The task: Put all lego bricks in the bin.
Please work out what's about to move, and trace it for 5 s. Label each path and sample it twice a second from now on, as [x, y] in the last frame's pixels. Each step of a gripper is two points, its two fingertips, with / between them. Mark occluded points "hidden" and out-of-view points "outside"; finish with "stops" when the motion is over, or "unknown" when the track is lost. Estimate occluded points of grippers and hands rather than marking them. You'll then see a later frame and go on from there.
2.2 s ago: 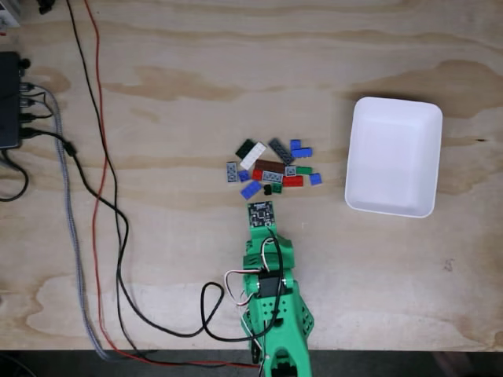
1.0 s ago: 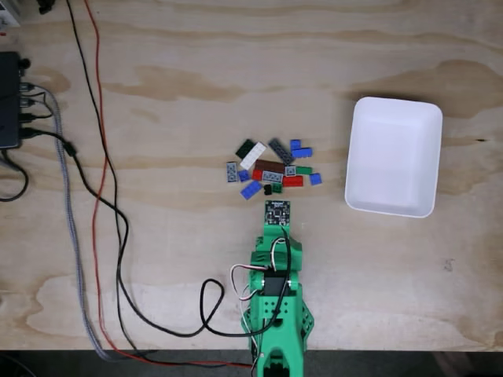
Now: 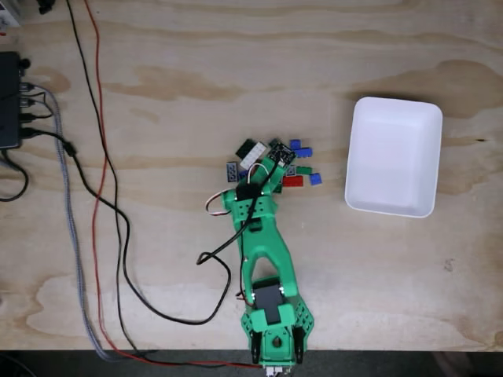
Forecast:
blue rectangular brick: hidden hidden hidden hidden [391, 175] [392, 160] stops
small black brick: hidden [284, 204] [290, 210] [292, 212] [292, 212] hidden hidden hidden hidden hidden [380, 192]
green square brick: [277, 188] [287, 193] [294, 196] [296, 196] [296, 196] hidden [296, 196] hidden hidden hidden [296, 196]
gripper: [258, 205]/[246, 194] [262, 197]/[255, 192] [246, 180]/[242, 177] [393, 185]/[390, 181] [371, 178]/[358, 158] [299, 234]/[282, 226] [304, 213]/[288, 208] [297, 210]/[290, 209] [289, 192]/[284, 190] [400, 195]/[396, 189] [357, 199]/[342, 182]

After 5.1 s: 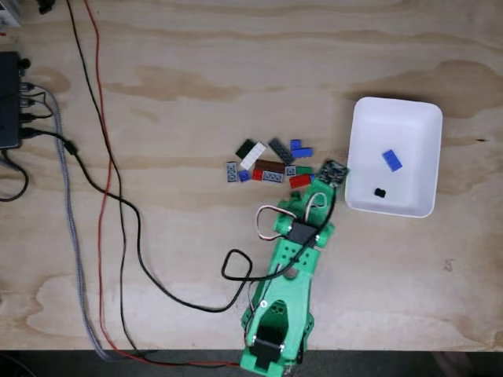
green square brick: [296, 196] hidden hidden [308, 162] [372, 189] [390, 201] stops
gripper: [315, 216]/[297, 204] [299, 217]/[282, 214] [306, 194]/[294, 192] [304, 163]/[299, 160] [405, 208]/[402, 201] [367, 196]/[356, 174] [316, 209]/[307, 194] [315, 190]/[308, 174] [313, 190]/[306, 177] [309, 193]/[304, 185] [306, 199]/[304, 192]

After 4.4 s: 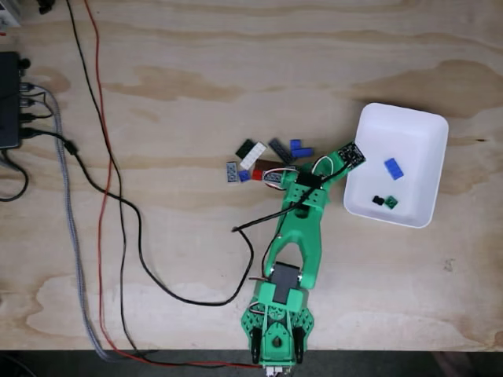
long red brick: hidden hidden hidden [406, 188] [405, 193] [403, 197] stops
gripper: [310, 191]/[306, 184] [307, 198]/[303, 190] [303, 201]/[302, 196] [388, 176]/[386, 171] [405, 194]/[399, 174] [307, 214]/[293, 205] [319, 197]/[307, 190] [325, 178]/[313, 173] [321, 181]/[313, 179] [299, 176]/[294, 175] [397, 177]/[392, 172]

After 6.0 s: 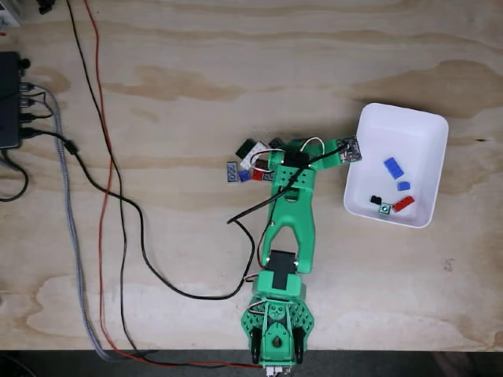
blue square brick: [404, 186] [404, 186] [404, 186] [404, 186] hidden [413, 174] stops
blue rectangular brick: hidden hidden hidden hidden [404, 186] [374, 178] [371, 174] stops
gray square brick: hidden [290, 170] hidden hidden [288, 192] stops
gray rectangular brick: [272, 177] [272, 177] [269, 182] [267, 186] stops
gripper: [298, 169]/[296, 155] [318, 159]/[317, 149] [301, 156]/[301, 153] [356, 149]/[355, 146] [419, 191]/[417, 172] [310, 205]/[296, 195] [321, 206]/[306, 201] [319, 198]/[309, 196] [300, 190]/[297, 189] [377, 176]/[375, 173] [352, 183]/[345, 173]

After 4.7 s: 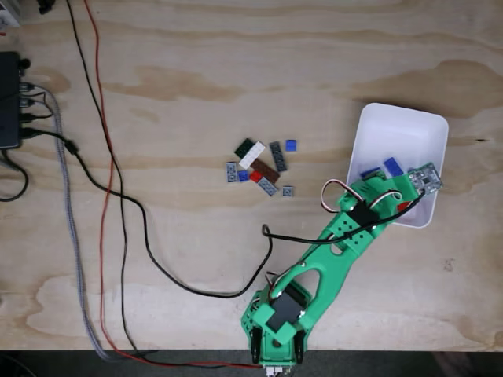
gray square brick: [288, 192] hidden hidden hidden [346, 167] hidden [369, 183] [369, 183] [369, 183] hidden [366, 183]
long dark gray brick: [278, 156] [278, 156] [278, 156] [278, 156] [278, 156] [278, 156] hidden hidden hidden [386, 171] [384, 175]
long brown brick: [265, 170] [265, 170] [265, 170] [265, 170] [265, 170] [265, 170] [264, 172] [259, 179] hidden [259, 179] [259, 179]
red square brick: [255, 176] [255, 176] [255, 175] [253, 174] [252, 173] [252, 173] [251, 177] [244, 190] stops
gripper: [390, 185]/[387, 178] [304, 192]/[294, 186] [298, 199]/[285, 196] [294, 191]/[290, 189] [371, 170]/[369, 166] [370, 175]/[362, 157] [292, 159]/[273, 154] [279, 157]/[275, 157] [299, 127]/[295, 124] [400, 177]/[397, 171] [315, 164]/[305, 148]

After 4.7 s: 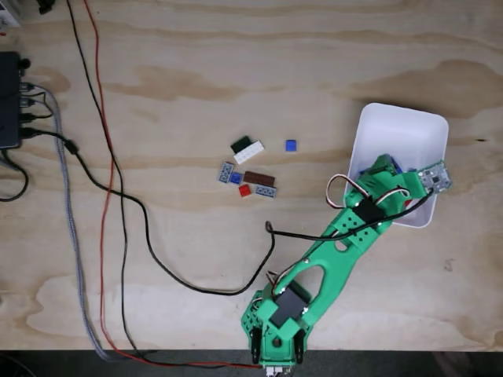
long brown brick: [259, 179] [259, 179] [259, 179] hidden hidden hidden [376, 145] stops
gray rectangular brick: [266, 191] hidden hidden hidden hidden hidden hidden hidden [404, 194] stops
red square brick: [244, 190] [244, 190] [244, 190] [244, 192] [245, 205] [245, 205] [245, 205] [245, 205] [245, 205] hidden hidden
gripper: [400, 175]/[394, 158] [278, 186]/[267, 171] [277, 199]/[273, 175] [267, 189]/[265, 172] [272, 182]/[270, 169] [396, 184]/[399, 172] [371, 170]/[375, 143] [263, 185]/[243, 171] [249, 178]/[226, 171] [248, 182]/[229, 177] [243, 181]/[229, 177]

